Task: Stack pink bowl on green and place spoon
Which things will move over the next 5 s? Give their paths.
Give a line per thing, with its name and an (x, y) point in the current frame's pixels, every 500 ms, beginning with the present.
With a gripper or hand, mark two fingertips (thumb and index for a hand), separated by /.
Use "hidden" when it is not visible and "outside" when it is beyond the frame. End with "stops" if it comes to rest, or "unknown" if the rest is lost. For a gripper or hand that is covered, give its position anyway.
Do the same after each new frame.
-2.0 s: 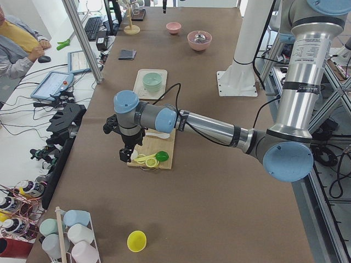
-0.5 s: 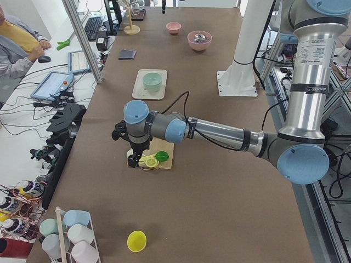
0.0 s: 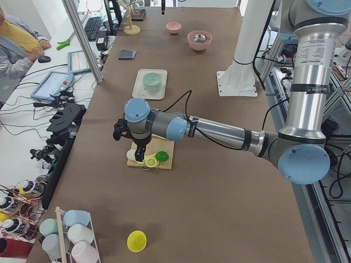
small pink bowl: (174, 28) (174, 28) (174, 28) (174, 28) (174, 28) (172, 29) (170, 30) (166, 32) (158, 38) (152, 45) (153, 52)
robot's left gripper: (142, 158)/(147, 141) (141, 155)/(146, 138) (142, 154)/(146, 137) (143, 154)/(147, 138) (142, 153)/(146, 137) (142, 153)/(146, 136) (141, 151)/(145, 134) (145, 138)/(148, 124) (149, 134)/(152, 123) (151, 138)/(154, 129) (153, 138)/(154, 133)
robot's right gripper: (163, 14)/(163, 8) (165, 14)/(165, 9) (170, 15)/(169, 10) (171, 20)/(170, 15) (172, 23)/(171, 18) (174, 26)/(173, 22) (173, 26)/(173, 25) (166, 27)/(166, 26) (155, 34)/(155, 33) (152, 44)/(152, 44) (152, 52)/(152, 51)

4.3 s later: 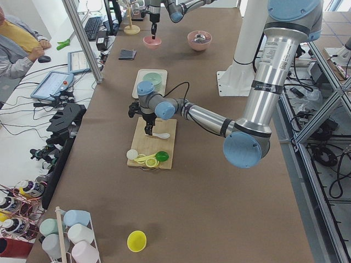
small pink bowl: (152, 42) (153, 50) (153, 58) (153, 65) (153, 70) (153, 75) stops
white spoon: (159, 135) (159, 135) (159, 135) (158, 130) (156, 111) (153, 92) (151, 82) (148, 80) stops
human hand on the left: (42, 48)/(44, 51) (42, 48)/(44, 51) (42, 48)/(44, 51) (42, 48)/(44, 51) (42, 48)/(44, 51) (42, 48)/(44, 51) (42, 48)/(44, 51) (42, 48)/(44, 51) (43, 46)/(47, 49) (45, 45)/(51, 46) (47, 43)/(56, 42)
robot's left gripper: (151, 136)/(153, 127) (152, 139)/(154, 132) (153, 138)/(155, 133) (153, 134)/(154, 132) (151, 120)/(152, 118) (146, 95)/(146, 93) (143, 76)/(143, 74) (146, 75)/(146, 73) (147, 86)/(148, 76) (141, 117)/(147, 105) (141, 157)/(149, 143)
robot's right gripper: (153, 41)/(153, 40) (152, 49)/(152, 49) (154, 56)/(154, 56) (157, 62)/(157, 62) (154, 67)/(154, 67) (154, 70)/(155, 69) (152, 59)/(158, 56) (151, 42)/(155, 39) (149, 35)/(153, 32) (153, 25)/(154, 20) (160, 12)/(159, 8)

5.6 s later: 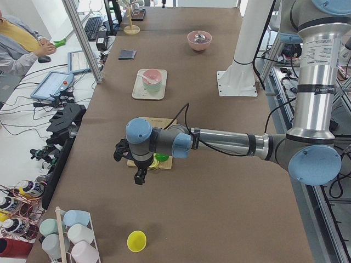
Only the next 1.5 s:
robot's left gripper: (144, 183)/(151, 165) (143, 187)/(151, 169) (144, 189)/(151, 170) (144, 190)/(152, 172)

